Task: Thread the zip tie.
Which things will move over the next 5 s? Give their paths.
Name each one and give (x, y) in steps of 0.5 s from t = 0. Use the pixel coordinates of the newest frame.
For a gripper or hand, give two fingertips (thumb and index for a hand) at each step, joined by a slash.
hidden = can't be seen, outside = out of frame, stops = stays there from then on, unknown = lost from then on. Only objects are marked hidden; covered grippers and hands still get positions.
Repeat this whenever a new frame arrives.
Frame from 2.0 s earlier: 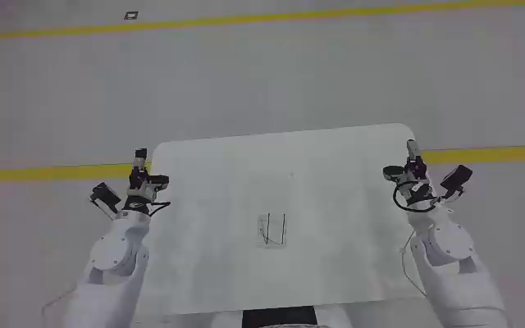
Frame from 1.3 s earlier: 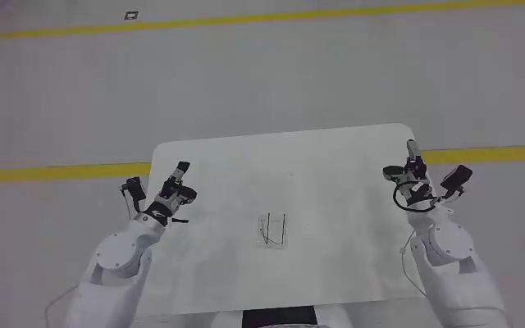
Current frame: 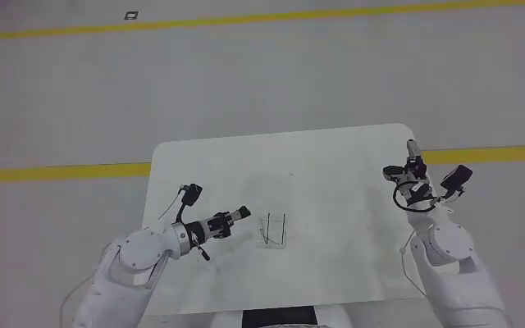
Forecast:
robot's left gripper: (222, 224)/(243, 209) (235, 234)/(259, 222) (240, 233)/(268, 227) (242, 231)/(273, 226) (237, 232)/(275, 235) (247, 231)/(284, 233) (243, 235)/(280, 235) (225, 240)/(265, 245) (228, 240)/(269, 247) (239, 237)/(277, 246) (243, 236)/(281, 243)

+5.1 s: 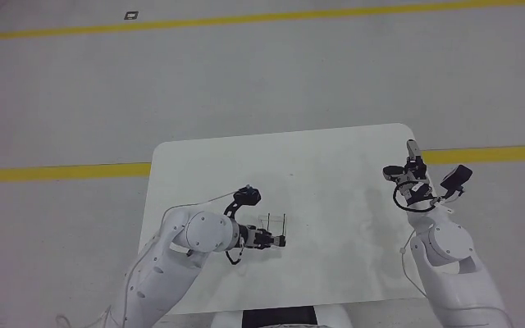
robot's left gripper: (245, 235)/(281, 242) (254, 235)/(275, 239) (259, 233)/(273, 236) (262, 234)/(269, 235) (259, 233)/(267, 234) (260, 232)/(269, 232) (260, 230)/(270, 231) (259, 229)/(270, 229) (264, 229)/(264, 229) (261, 234)/(262, 234) (257, 237)/(257, 237)

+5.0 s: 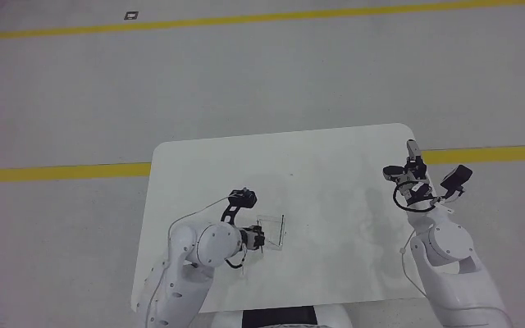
black zip tie: (260, 236) (258, 243) (250, 242) (239, 246) (240, 251) (242, 254) (240, 255) (239, 247) (238, 242) stops
robot's left gripper: (257, 237)/(257, 237) (254, 242)/(255, 242) (246, 238)/(247, 238) (234, 246)/(234, 246) (237, 248)/(237, 249) (239, 253)/(239, 253) (238, 259)/(238, 259) (235, 243)/(235, 243) stops
robot's right gripper: (410, 142)/(386, 171) (410, 142)/(386, 171) (410, 142)/(386, 171) (410, 142)/(386, 171) (410, 142)/(386, 171) (410, 142)/(386, 171) (410, 142)/(386, 171) (410, 142)/(386, 171) (410, 142)/(385, 170) (343, 161)/(350, 184) (324, 167)/(339, 184)

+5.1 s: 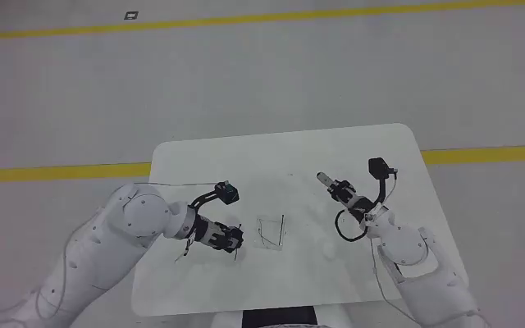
robot's right gripper: (314, 174)/(334, 188) (301, 186)/(326, 195) (282, 212)/(310, 213) (274, 217)/(297, 219) (266, 214)/(281, 222) (257, 218)/(273, 227) (256, 216)/(272, 228) (256, 216)/(272, 228) (253, 219)/(270, 230) (237, 215)/(261, 227) (235, 216)/(257, 229)

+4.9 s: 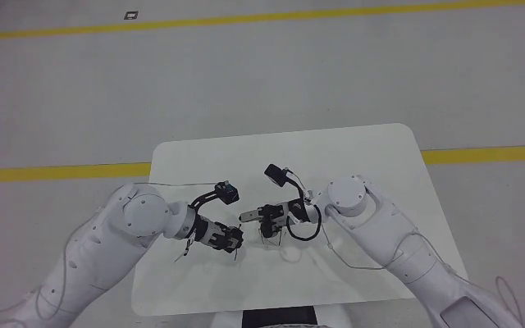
robot's right gripper: (235, 216)/(258, 229) (233, 212)/(256, 226) (230, 210)/(255, 223) (228, 212)/(254, 223) (229, 220)/(243, 224) (228, 221)/(240, 225) (227, 221)/(237, 224) (229, 221)/(236, 224) (230, 223)/(237, 225) (230, 223)/(236, 224) (233, 223)/(233, 223)

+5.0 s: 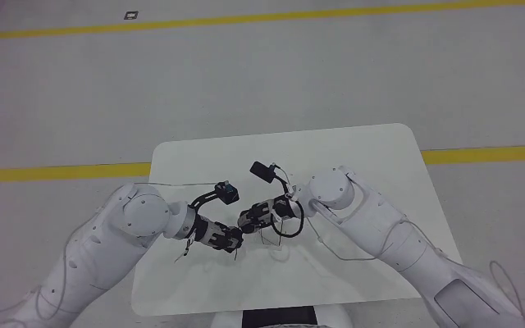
black zip tie: (238, 242) (240, 240) (246, 228) (249, 227) (258, 218) (259, 215) (263, 211) (262, 208) (257, 204) (252, 208) (247, 212)
robot's left gripper: (235, 243)/(236, 243) (233, 239)/(239, 246) (220, 229)/(244, 255) (220, 229)/(244, 255) (220, 230)/(230, 243) (221, 231)/(227, 240) (231, 226)/(227, 214) (238, 220)/(231, 207) (241, 216)/(230, 199) (247, 220)/(234, 201) (252, 221)/(239, 201)
robot's right gripper: (233, 223)/(233, 223) (233, 221)/(234, 221) (243, 210)/(243, 210) (246, 209)/(247, 209) (260, 202)/(260, 202) (261, 200)/(261, 200) (271, 197)/(271, 197) (269, 197)/(269, 197) (265, 192)/(265, 192) (260, 197)/(260, 197) (254, 201)/(254, 202)

